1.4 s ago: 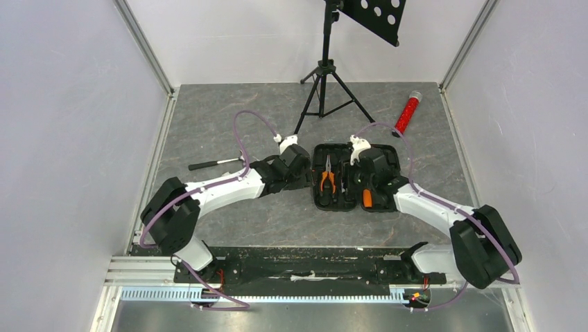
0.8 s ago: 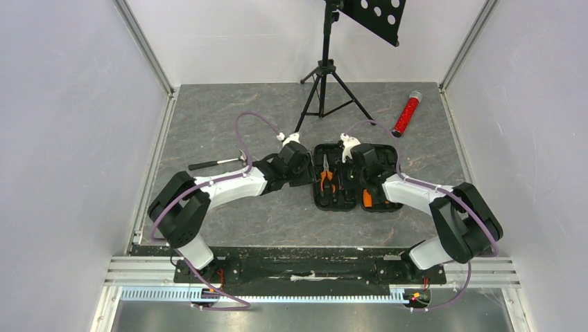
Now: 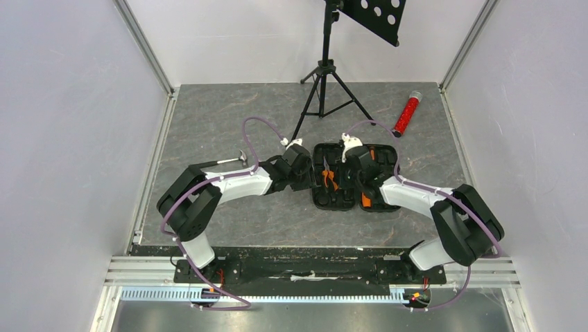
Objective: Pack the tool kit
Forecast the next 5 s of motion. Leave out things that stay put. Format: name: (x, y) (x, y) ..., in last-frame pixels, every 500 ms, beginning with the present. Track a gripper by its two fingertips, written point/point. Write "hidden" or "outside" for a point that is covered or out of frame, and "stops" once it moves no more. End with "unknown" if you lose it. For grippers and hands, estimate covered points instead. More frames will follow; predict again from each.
robot's left gripper: (310, 185)/(320, 183) (311, 185)/(320, 183) (309, 182)/(322, 178) (308, 184)/(318, 180) (308, 193)/(317, 189) (315, 198)/(321, 196) (317, 202)/(323, 199) (311, 201)/(318, 198) (303, 195)/(311, 191) (310, 180)/(322, 176) (311, 188)/(321, 185)
robot's right gripper: (335, 178)/(335, 178) (334, 178)/(334, 178) (329, 178)/(329, 178) (326, 172)/(333, 171) (321, 182)/(327, 180) (326, 184)/(326, 184) (324, 180)/(324, 180) (323, 181)/(323, 181) (323, 177)/(331, 176) (333, 172)/(338, 171) (332, 183)/(334, 183)

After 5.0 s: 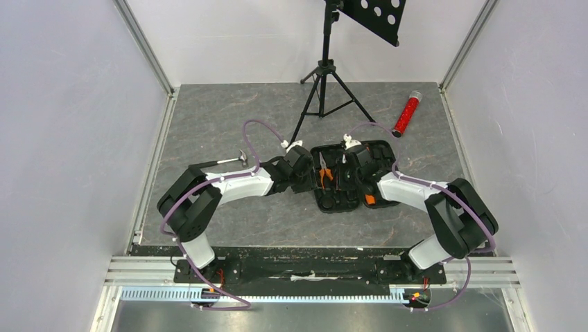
robot's left gripper: (311, 188)/(321, 185) (313, 188)/(321, 186) (313, 188)/(321, 186) (315, 187)/(321, 185) (315, 190)/(319, 189) (309, 192)/(313, 190) (299, 187)/(303, 185) (279, 175)/(283, 174) (290, 182)/(296, 180) (308, 169)/(315, 167) (310, 172)/(314, 171)
robot's right gripper: (332, 184)/(334, 183) (328, 186)/(334, 186) (329, 185)/(338, 183) (331, 178)/(333, 177) (332, 177)/(332, 177) (322, 170)/(324, 170) (320, 181)/(321, 181) (318, 182)/(318, 182) (335, 166)/(338, 165) (330, 174)/(333, 174) (325, 187)/(326, 187)

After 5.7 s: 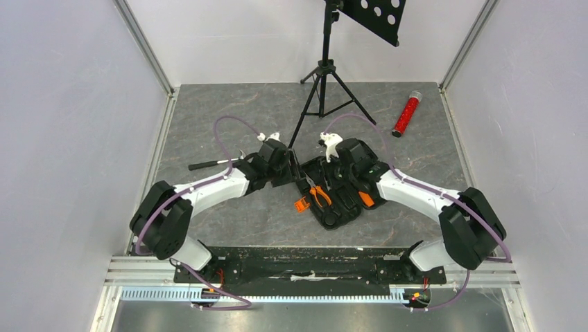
robot's left gripper: (290, 179)/(304, 175) (292, 174)/(304, 171) (294, 176)/(305, 173) (295, 176)/(303, 174) (297, 179)/(301, 178) (297, 180)/(303, 178) (297, 178)/(305, 175) (299, 177)/(307, 174) (291, 166)/(299, 163) (273, 174)/(283, 171) (244, 171)/(256, 169)
robot's right gripper: (319, 181)/(323, 179) (313, 185)/(320, 180) (315, 197)/(321, 193) (313, 199)/(316, 197) (315, 196)/(315, 196) (311, 195)/(313, 193) (316, 185)/(320, 182) (314, 181)/(317, 180) (314, 180)/(314, 180) (312, 180)/(312, 180) (320, 179)/(320, 179)

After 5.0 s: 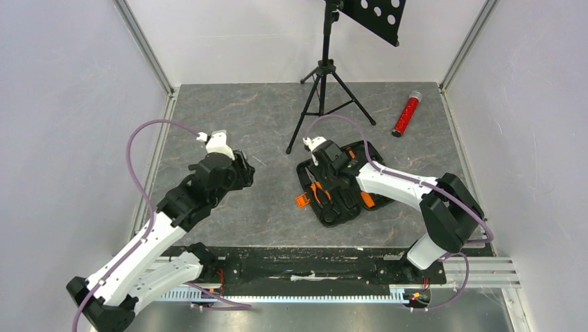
robot's left gripper: (241, 170)/(253, 168) (225, 171)/(238, 170) (224, 172)/(237, 171) (223, 172)/(237, 171) (221, 172)/(235, 171) (221, 172)/(234, 171) (223, 173)/(237, 172) (221, 172)/(236, 170) (219, 176)/(238, 169) stops
robot's right gripper: (322, 182)/(322, 182) (327, 189)/(327, 189) (326, 191)/(326, 191) (314, 185)/(314, 185) (317, 197)/(317, 197) (317, 200)/(317, 200) (316, 200)/(316, 200) (315, 183)/(331, 173) (332, 188)/(355, 177) stops

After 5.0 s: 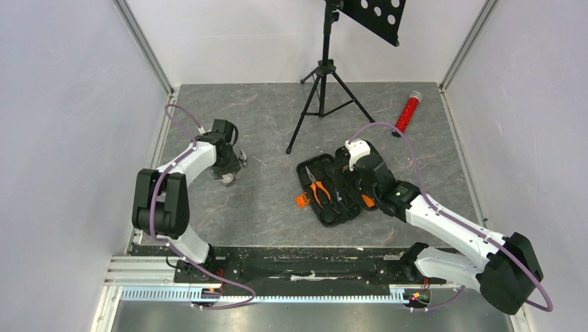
small round silver tape measure: (228, 178) (228, 178) (234, 177) (261, 166) (282, 167) (294, 168) (293, 167) (293, 167) (298, 170) (315, 178) (326, 205)
robot's left gripper: (222, 177)/(234, 172) (216, 181)/(234, 173) (229, 180)/(241, 174) (269, 164)/(277, 158) (298, 167)/(298, 162) (296, 162)/(294, 156) (297, 162)/(294, 156) (297, 164)/(294, 158) (283, 159)/(288, 151) (212, 160)/(235, 156) (206, 170)/(230, 167)
robot's right gripper: (333, 186)/(356, 176) (333, 186)/(356, 176) (332, 188)/(354, 177) (319, 194)/(333, 172) (310, 186)/(321, 154) (294, 182)/(297, 147) (291, 180)/(291, 153) (292, 174)/(291, 155) (295, 177)/(294, 159) (310, 188)/(314, 174) (325, 210)/(330, 197)

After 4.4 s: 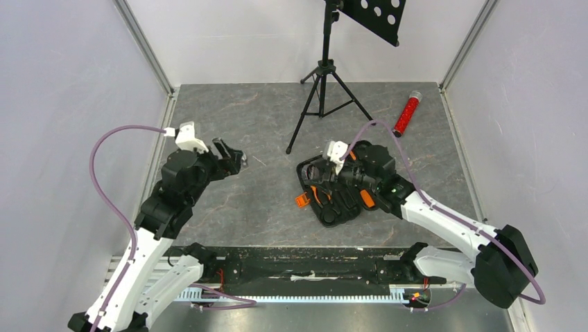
small round silver tape measure: (313, 173) (324, 200) (332, 218) stops
robot's left gripper: (220, 156)/(241, 151) (207, 169)/(231, 167) (206, 170)/(230, 167) (206, 170)/(230, 168) (206, 170)/(230, 168) (206, 170)/(230, 168) (206, 170)/(230, 168) (208, 170)/(231, 168) (210, 171)/(233, 169) (217, 151)/(239, 153) (207, 155)/(229, 158)
robot's right gripper: (305, 180)/(309, 166) (324, 207)/(329, 194) (322, 217)/(327, 204) (322, 220)/(327, 208) (322, 222)/(328, 206) (324, 218)/(329, 206) (325, 220)/(329, 209) (324, 220)/(328, 210) (319, 217)/(326, 200) (320, 204)/(330, 183) (324, 212)/(333, 190)

